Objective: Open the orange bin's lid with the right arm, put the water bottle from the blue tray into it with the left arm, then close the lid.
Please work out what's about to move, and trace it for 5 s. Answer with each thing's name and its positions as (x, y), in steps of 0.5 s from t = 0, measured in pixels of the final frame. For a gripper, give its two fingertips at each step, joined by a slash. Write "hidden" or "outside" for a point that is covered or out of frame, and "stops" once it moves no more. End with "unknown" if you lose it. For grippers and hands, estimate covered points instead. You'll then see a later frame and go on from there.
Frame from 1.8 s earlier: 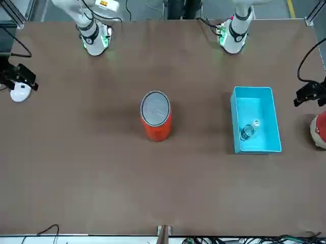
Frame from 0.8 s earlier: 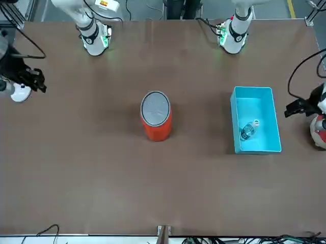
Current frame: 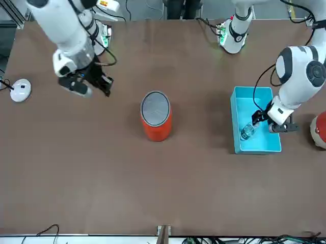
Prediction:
clear water bottle: (250, 130) (250, 130) (250, 131) (258, 129) (266, 116) (263, 109) (259, 101) (239, 92) (212, 88) (188, 95) (173, 102)
left gripper: (108, 97)/(111, 93) (138, 100)/(141, 96) (154, 100)/(158, 97) (160, 107)/(165, 104) (161, 112)/(166, 110) (162, 111)/(166, 109) (162, 110)/(166, 107) (159, 105)/(164, 103) (146, 104)/(151, 101) (126, 108)/(132, 105) (117, 110)/(122, 107)
right gripper: (252, 120)/(255, 126) (250, 121)/(254, 126) (252, 123)/(256, 128) (260, 120)/(264, 125) (269, 108)/(273, 112) (266, 99)/(270, 104) (262, 91)/(267, 96) (241, 82)/(246, 85) (214, 78)/(219, 82) (190, 86)/(194, 90) (174, 93)/(178, 98)

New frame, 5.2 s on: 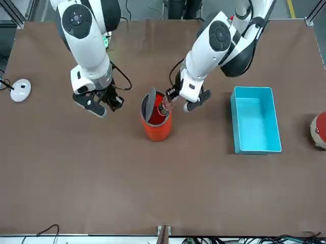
grey bin lid: (150, 104) (150, 104) (150, 104) (150, 105) (150, 106) (153, 107) stops
left gripper: (113, 111)/(118, 108) (113, 111)/(118, 108) (123, 109)/(128, 105) (141, 102)/(146, 98) (151, 105)/(156, 101) (156, 109)/(161, 106) (159, 112)/(164, 109) (160, 112)/(165, 109) (160, 112)/(165, 109) (158, 110)/(164, 107) (126, 107)/(131, 103)
right gripper: (167, 97)/(172, 101) (164, 100)/(168, 106) (195, 111)/(198, 117) (253, 109)/(255, 114) (279, 105)/(281, 111) (272, 104)/(274, 109) (272, 104)/(274, 110) (271, 104)/(273, 109) (271, 104)/(273, 110) (271, 102)/(273, 108) (270, 101)/(271, 106)

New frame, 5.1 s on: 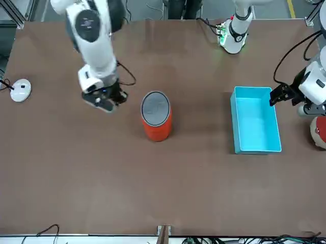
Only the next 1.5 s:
left gripper: (118, 106)/(123, 103) (74, 109)/(78, 105) (44, 107)/(46, 102) (43, 105)/(45, 100)

